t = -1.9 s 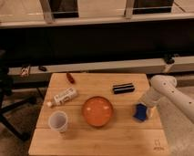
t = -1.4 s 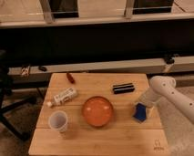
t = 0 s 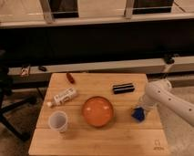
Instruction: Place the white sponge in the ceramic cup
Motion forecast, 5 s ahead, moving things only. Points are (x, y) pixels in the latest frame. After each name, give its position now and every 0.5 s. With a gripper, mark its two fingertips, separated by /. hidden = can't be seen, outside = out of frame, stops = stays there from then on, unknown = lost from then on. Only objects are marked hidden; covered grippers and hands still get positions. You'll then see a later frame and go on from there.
blue and white sponge: (140, 112) (140, 113) (139, 114) (134, 117) (128, 121) (119, 119) (114, 122) (106, 128) (98, 133) (90, 134) (85, 132)
robot's right gripper: (139, 121)/(138, 119) (139, 121)/(138, 120) (138, 122)/(137, 121) (134, 126)/(133, 125) (126, 129)/(125, 128) (118, 127)/(117, 126) (113, 131)/(111, 130) (104, 138)/(103, 137) (94, 143)/(93, 142) (86, 143)/(85, 142) (82, 140)/(81, 139)

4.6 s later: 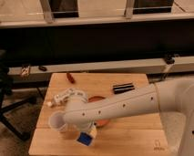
blue and white sponge: (89, 133) (84, 132) (77, 136) (72, 135) (67, 132) (62, 132) (60, 128) (60, 123) (60, 124) (58, 125) (57, 125)
robot's right gripper: (85, 142)/(84, 141) (81, 140)/(80, 140) (74, 145)/(72, 145) (69, 142)/(68, 142) (64, 139)/(63, 138) (58, 141)/(56, 141) (55, 138)/(54, 137) (58, 130)/(56, 129) (58, 131)/(57, 131) (56, 133)/(54, 133) (55, 134)/(52, 133)

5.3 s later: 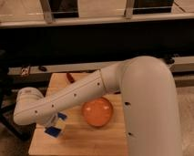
robot's right gripper: (59, 136)/(48, 131) (64, 137)/(43, 130) (64, 138)/(43, 131) (64, 139)/(43, 132) (63, 139)/(42, 132) (63, 137)/(42, 130) (65, 136)/(45, 128) (67, 135)/(47, 127) (66, 136)/(46, 128) (65, 137)/(45, 130) (64, 137)/(43, 130)

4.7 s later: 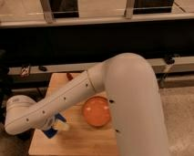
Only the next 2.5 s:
robot's right gripper: (65, 137)/(44, 130) (64, 137)/(43, 130) (63, 137)/(41, 130) (60, 139)/(38, 131) (57, 138)/(33, 130) (58, 135)/(32, 125)

